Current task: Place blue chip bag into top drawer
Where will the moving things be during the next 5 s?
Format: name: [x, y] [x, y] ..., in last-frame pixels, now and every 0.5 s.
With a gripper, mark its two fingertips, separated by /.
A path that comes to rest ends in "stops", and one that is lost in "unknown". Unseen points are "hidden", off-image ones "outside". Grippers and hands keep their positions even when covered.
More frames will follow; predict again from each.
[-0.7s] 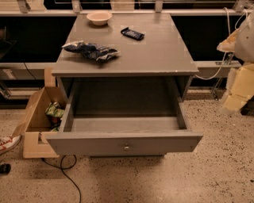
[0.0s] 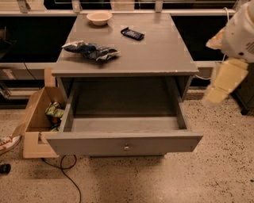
blue chip bag: [91, 51] [91, 51] [91, 51] [91, 51] [91, 51] [91, 51] [91, 51] [91, 51] [90, 51] [92, 50] [99, 49]
robot gripper: [208, 103]/[207, 44] [175, 91]/[185, 43] [164, 87]/[178, 43] [146, 79]/[166, 40] [125, 70]/[144, 35] [101, 59]/[117, 28] [87, 56]/[102, 29] [81, 58]/[95, 34] [84, 58]/[92, 42] [91, 56]/[95, 48] [101, 53]/[105, 46]

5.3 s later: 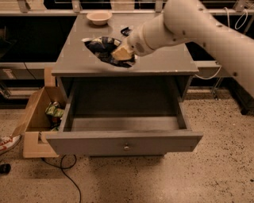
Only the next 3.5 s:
blue chip bag: [110, 52] [120, 72] [122, 87] [118, 95] [114, 95] [111, 95] stops
robot gripper: [113, 56]/[117, 49] [123, 76]/[126, 67] [124, 91]/[128, 82] [121, 99]/[124, 91] [117, 98]/[120, 91] [113, 98]/[116, 91] stops

